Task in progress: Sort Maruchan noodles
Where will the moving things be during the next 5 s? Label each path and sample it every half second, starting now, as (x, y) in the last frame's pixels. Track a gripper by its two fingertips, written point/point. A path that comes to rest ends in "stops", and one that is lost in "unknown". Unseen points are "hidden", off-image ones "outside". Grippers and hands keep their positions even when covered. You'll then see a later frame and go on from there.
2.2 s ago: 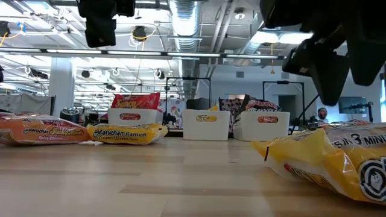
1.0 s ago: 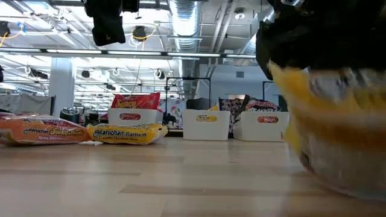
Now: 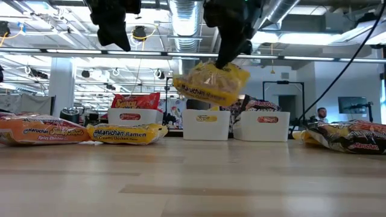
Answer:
yellow Maruchan ramen packet: (211, 83) (212, 78) (210, 85) (208, 104) (207, 108) (206, 116) (205, 119) stops
robot's left gripper: (129, 49)/(129, 49) (130, 52)/(130, 52) (131, 52)/(131, 52) (132, 56)/(132, 56) stops
robot's right gripper: (218, 68)/(218, 68) (216, 67)/(216, 67) (213, 75)/(213, 75) (210, 92)/(210, 92) (208, 98)/(208, 96) (213, 88)/(214, 86) (251, 79)/(252, 80) (306, 83)/(308, 83) (342, 80)/(349, 82) (360, 102)/(371, 106) (363, 138)/(374, 136)

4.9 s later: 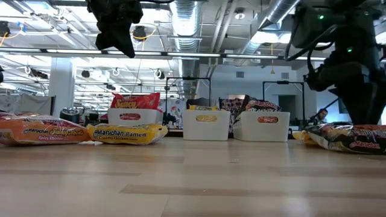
black Maruchan noodle packet: (352, 138) (351, 138) (312, 113) (274, 87) (264, 93) (262, 107) (261, 114) stops
robot's left gripper: (134, 56)/(134, 56) (134, 56)/(134, 56) (134, 56)/(134, 56) (134, 56)/(134, 56) (134, 56)/(134, 56) (134, 56)/(134, 56) (134, 56)/(134, 56) (134, 56)/(134, 56) (130, 58)/(130, 57) (125, 80)/(129, 74) (130, 103)/(134, 99)
robot's right gripper: (361, 132)/(372, 132) (363, 139)/(366, 138) (322, 103)/(322, 103) (269, 77)/(270, 77) (260, 80)/(260, 80) (262, 105)/(262, 105) (260, 106)/(264, 104) (255, 93)/(261, 94) (258, 90)/(264, 91) (269, 87)/(274, 89) (273, 72)/(278, 74)

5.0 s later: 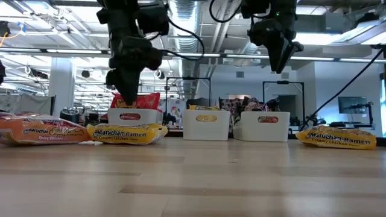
yellow Maruchan ramen packet: (127, 134) (127, 134) (148, 135) (158, 131) (168, 135) (170, 136) (170, 136) (170, 135) (170, 135) (165, 134) (169, 130)
robot's left gripper: (130, 103)/(134, 99) (126, 134)/(129, 133) (136, 138)/(136, 138) (159, 118)/(159, 118) (170, 104)/(170, 104) (173, 103)/(174, 100) (188, 97)/(186, 90) (188, 108)/(185, 103) (185, 134)/(182, 130) (173, 140)/(172, 138) (182, 122)/(182, 122)
robot's right gripper: (273, 72)/(278, 74) (272, 72)/(277, 74) (271, 71)/(276, 73) (271, 71)/(276, 73) (271, 71)/(276, 73) (271, 70)/(275, 73) (271, 68)/(276, 72) (270, 68)/(275, 71) (269, 68)/(274, 71) stops

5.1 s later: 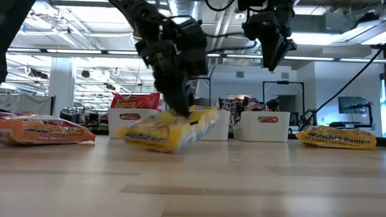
yellow Maruchan ramen packet: (170, 129) (197, 120) (195, 121) (200, 121) (200, 121) (200, 121) (200, 122) (201, 123) (202, 122) (212, 102) (207, 96)
robot's left gripper: (187, 115)/(187, 115) (202, 97)/(202, 97) (200, 103)/(200, 103) (201, 102)/(201, 102) (200, 98)/(200, 97) (199, 92)/(201, 89) (200, 103)/(202, 103) (196, 108)/(197, 108) (200, 107)/(200, 107) (212, 87)/(212, 87) (201, 81)/(201, 81)

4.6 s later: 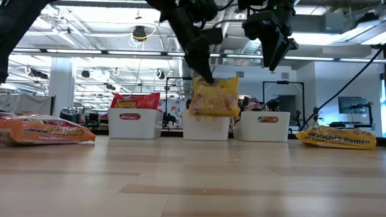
yellow Maruchan ramen packet: (214, 97) (206, 96) (206, 108) (205, 115) stops
robot's left gripper: (212, 82)/(212, 82) (201, 81)/(201, 81) (204, 98)/(204, 98) (204, 99)/(205, 99) (196, 83)/(198, 81) (178, 66)/(180, 64) (181, 61)/(182, 58) (179, 55)/(180, 51) (184, 38)/(185, 32) (187, 32)/(189, 25) (188, 32)/(189, 25)
robot's right gripper: (266, 68)/(272, 71) (266, 68)/(272, 71) (266, 68)/(272, 71) (266, 68)/(272, 71) (276, 63)/(282, 68) (331, 51)/(333, 58) outside outside outside outside outside

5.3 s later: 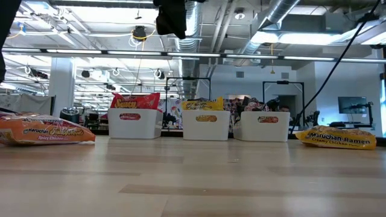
black Maruchan noodle packet: hidden (375, 102) (299, 92) (277, 91) (265, 95) (264, 99) (264, 99) (264, 100) (264, 102) (264, 106) (263, 108)
robot's left gripper: (184, 36)/(184, 29) (177, 25)/(177, 19) (160, 5)/(160, 0) outside (151, 1)/outside (151, 1)/outside (151, 1)/outside (151, 1)/outside (151, 1)/outside (151, 2)/outside (150, 6)/(150, 3)
robot's right gripper: outside outside (297, 80)/(297, 80) (268, 80)/(268, 80) (258, 84)/(258, 84) (260, 91)/(260, 90) (261, 93)/(264, 91) (266, 85)/(270, 83) (265, 94)/(270, 94) (267, 109)/(271, 108) (264, 112)/(268, 111)

